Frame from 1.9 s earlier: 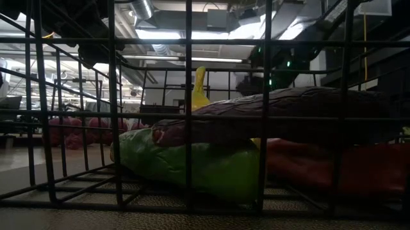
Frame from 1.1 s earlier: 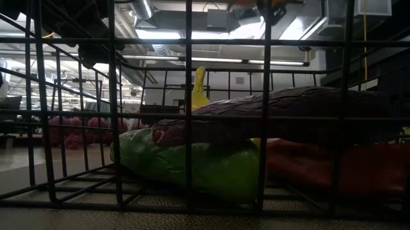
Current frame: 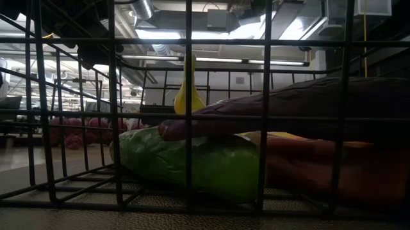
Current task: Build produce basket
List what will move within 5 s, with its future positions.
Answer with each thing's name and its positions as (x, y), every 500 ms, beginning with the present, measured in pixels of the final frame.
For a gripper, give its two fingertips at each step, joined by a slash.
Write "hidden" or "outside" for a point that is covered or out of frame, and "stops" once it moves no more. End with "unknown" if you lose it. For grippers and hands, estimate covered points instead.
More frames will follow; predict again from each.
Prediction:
orange carrot: (343, 147) (343, 147) (343, 147) (343, 147) (343, 147) (343, 147) (343, 147) (343, 147) (353, 146) stops
black grape bunch: hidden hidden hidden hidden (200, 96) hidden hidden hidden (211, 89) stops
yellow banana: (208, 121) (208, 121) (208, 121) (208, 121) (208, 121) (208, 121) (208, 121) (208, 121) (239, 131) (247, 133) (247, 133)
left gripper: (123, 49)/(119, 65) (123, 49)/(119, 66) (122, 50)/(120, 66) (122, 51)/(120, 67) (122, 52)/(121, 68) (121, 53)/(121, 68) (121, 53)/(121, 69) (121, 54)/(122, 69) (121, 54)/(122, 69) (121, 54)/(122, 69) (151, 54)/(146, 67)
right gripper: outside (213, 57)/(221, 68) (202, 106)/(224, 110) (196, 125)/(217, 125) (192, 104)/(208, 105) outside outside outside outside (218, 13)/(234, 3) outside

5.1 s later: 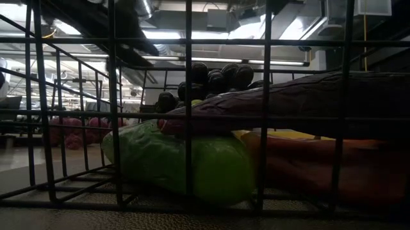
green grape bunch: hidden hidden hidden hidden hidden (184, 49) (167, 3) hidden (94, 67) stops
left gripper: (158, 54)/(152, 66) (165, 85)/(153, 91) (171, 112)/(154, 112) (171, 120)/(156, 120) (173, 114)/(156, 114) (179, 49)/(152, 50) outside outside outside outside (158, 19)/(154, 31)
right gripper: outside outside (300, 49)/(316, 60) (300, 49)/(313, 61) (298, 50)/(309, 61) (291, 50)/(301, 55) (300, 49)/(315, 51) (301, 49)/(317, 51) (300, 49)/(314, 50) (300, 49)/(317, 51) (301, 50)/(313, 64)

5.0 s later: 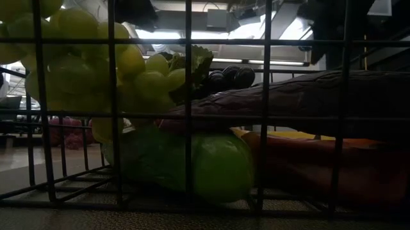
yellow potato: hidden hidden hidden hidden hidden (267, 58) (276, 71) (287, 88) (296, 101) stops
right gripper: (301, 50)/(313, 64) (302, 61)/(325, 80) (304, 105)/(333, 108) (304, 119)/(330, 119) (299, 114)/(322, 115) (274, 66)/(295, 68) outside outside outside (273, 43)/(283, 59) (282, 53)/(302, 83)

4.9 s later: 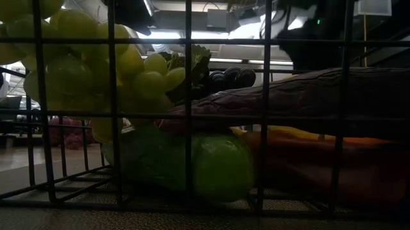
orange sweet potato: hidden hidden hidden hidden hidden (254, 10) (297, 2) (272, 4) (281, 39) (304, 81) (322, 115)
right gripper: (281, 49)/(300, 80) (290, 73)/(311, 94) (299, 97)/(322, 108) (307, 121)/(333, 121) (295, 99)/(317, 102) (262, 26)/(282, 28) outside outside outside outside (272, 31)/(289, 39)

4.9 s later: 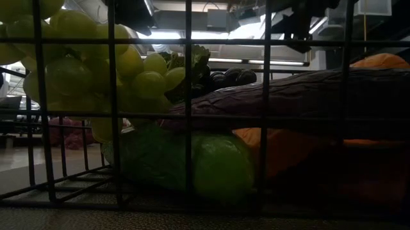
left gripper: (155, 23)/(151, 34) (155, 23)/(151, 34) (155, 23)/(151, 34) (155, 23)/(151, 34) (155, 23)/(151, 34) (155, 23)/(151, 34) (151, 38)/(140, 45) (144, 59)/(121, 60) (131, 67)/(102, 67) (117, 82)/(77, 82) (106, 109)/(56, 109)
right gripper: (268, 31)/(285, 37) (288, 33)/(304, 47) (309, 34)/(322, 57) (325, 47)/(336, 66) (329, 56)/(340, 71) (326, 59)/(339, 72) (324, 61)/(338, 72) stops

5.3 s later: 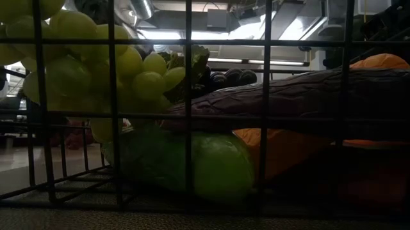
red grape bunch: (93, 131) (93, 131) (93, 131) (92, 131) (90, 131) (74, 132) (86, 129) (123, 66) (173, 31) (224, 5) hidden
left gripper: (102, 128)/(44, 128) (104, 132)/(50, 131) (105, 136)/(56, 134) (103, 138)/(63, 137) (98, 139)/(71, 139) (84, 138)/(59, 138) (98, 127)/(72, 127) (132, 58)/(110, 58) outside outside outside

